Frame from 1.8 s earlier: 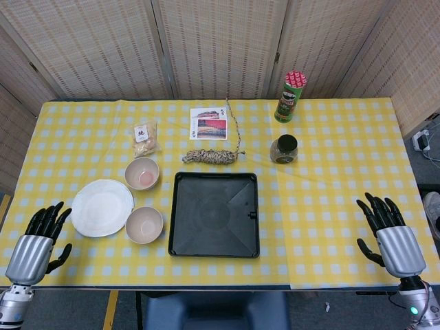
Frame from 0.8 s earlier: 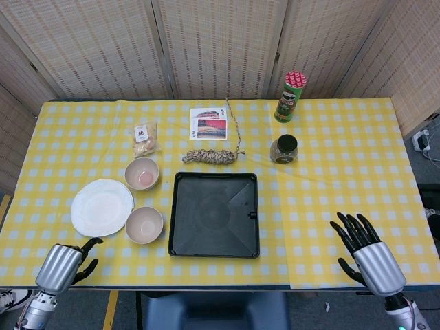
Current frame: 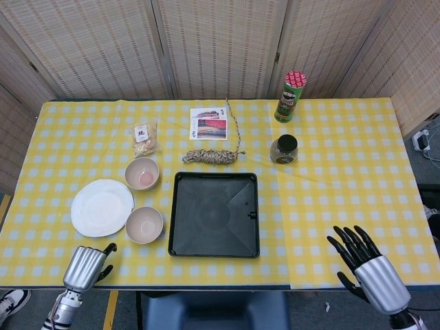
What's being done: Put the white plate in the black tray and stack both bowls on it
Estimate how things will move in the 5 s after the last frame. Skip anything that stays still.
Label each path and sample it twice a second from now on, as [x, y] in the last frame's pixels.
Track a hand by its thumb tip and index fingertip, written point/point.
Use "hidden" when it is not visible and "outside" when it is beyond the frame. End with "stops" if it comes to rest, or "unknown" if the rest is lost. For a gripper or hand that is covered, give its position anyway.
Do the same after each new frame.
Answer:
white plate: [102, 208] [102, 208] [102, 208] [102, 208] [102, 208] [102, 207] [102, 205] [98, 200] [108, 197] [158, 199] [196, 205]
left robot hand: [111, 266]/[115, 250] [107, 251]/[110, 235] [104, 239]/[105, 226] [101, 238]/[101, 226] [100, 237]/[99, 225] [99, 234]/[98, 223] [97, 231]/[96, 223] [92, 228]/[91, 222] [100, 226]/[100, 220] [148, 224]/[148, 219] [184, 225]/[186, 218]
right robot hand: [338, 272]/[327, 237] [340, 269]/[329, 233] [340, 268]/[330, 231] [340, 268]/[330, 231] [340, 267]/[330, 230] [340, 266]/[329, 229] [339, 266]/[327, 229] [337, 266]/[325, 229] [336, 265]/[324, 228] [347, 264]/[339, 226] [355, 263]/[348, 224]

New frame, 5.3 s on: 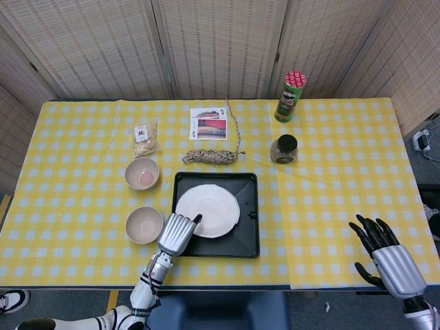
plain beige bowl: [144, 225] [144, 225] [144, 225] [144, 225] [145, 221] [149, 215] [167, 214] [202, 212] [214, 210] stops
left robot hand: [197, 228]/[199, 219] [197, 246]/[213, 219] [176, 243]/[180, 231] [156, 241]/[159, 230] [148, 239]/[150, 229] [146, 234]/[146, 230] [162, 233]/[163, 228] [195, 231]/[198, 221] [205, 226]/[209, 214] [201, 225]/[210, 201] [162, 203]/[166, 187]
right robot hand: [356, 263]/[349, 223] [355, 261]/[349, 221] [350, 264]/[342, 224] [347, 266]/[338, 227] [346, 265]/[337, 227] [345, 264]/[336, 225] [346, 264]/[337, 226] [356, 263]/[350, 223] [362, 262]/[357, 222] [360, 263]/[353, 223] [357, 263]/[350, 223]

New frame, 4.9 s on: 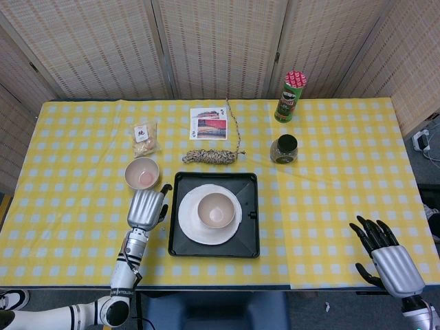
beige bowl with pink spot: [142, 173] [142, 173] [142, 173] [148, 172] [162, 175] [183, 195] [205, 204] [213, 208] stops
left robot hand: [166, 205]/[171, 188] [148, 195]/[149, 182] [145, 192]/[145, 184] [147, 188]/[147, 185] [155, 190]/[155, 187] [175, 213]/[175, 209] [195, 222]/[197, 218] [204, 225]/[206, 221] [208, 224]/[212, 219] [199, 234]/[210, 197] [128, 242]/[132, 204]
right robot hand: [357, 263]/[350, 223] [356, 261]/[350, 221] [356, 259]/[350, 220] [357, 258]/[351, 218] [355, 261]/[349, 221] [353, 267]/[344, 228] [355, 270]/[347, 230] [362, 265]/[355, 225] [362, 264]/[357, 224] [362, 264]/[357, 224] [362, 258]/[358, 217]

